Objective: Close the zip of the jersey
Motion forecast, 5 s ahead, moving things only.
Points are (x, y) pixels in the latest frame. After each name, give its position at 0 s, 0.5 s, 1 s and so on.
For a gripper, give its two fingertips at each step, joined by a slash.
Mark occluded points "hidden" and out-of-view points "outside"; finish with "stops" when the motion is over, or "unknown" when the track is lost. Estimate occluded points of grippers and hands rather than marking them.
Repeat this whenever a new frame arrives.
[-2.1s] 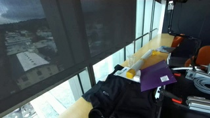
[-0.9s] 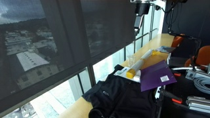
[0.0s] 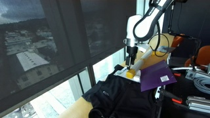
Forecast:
gripper: (132, 65)/(129, 70) (131, 74)/(129, 81) (129, 76)/(127, 83) (128, 76)/(125, 83) (128, 78)/(126, 85) (128, 79)/(126, 86) (128, 79)/(126, 86) (128, 79)/(126, 86) (129, 80)/(127, 86) (128, 82)/(128, 84) (128, 82)/(128, 82)

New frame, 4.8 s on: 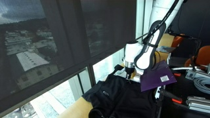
metal zipper pull: (129, 83) (129, 83) (126, 84) (124, 88) (121, 91) (119, 96) (117, 101) (114, 107) (111, 113) (109, 117) hidden
gripper: (128, 82)/(128, 83) (127, 82)/(126, 82) (126, 84)/(126, 85) (123, 87)/(123, 88) (121, 90)/(121, 91) (119, 98)/(119, 99) (117, 102)/(117, 103) (116, 108)/(116, 109) (113, 113)/(114, 113) outside outside

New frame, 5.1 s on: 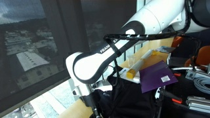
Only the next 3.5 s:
gripper: outside outside (114, 116)/(115, 117) (117, 107)/(119, 111) (119, 86)/(123, 91) (125, 64)/(130, 67) (126, 48)/(129, 51) (137, 43)/(140, 43)

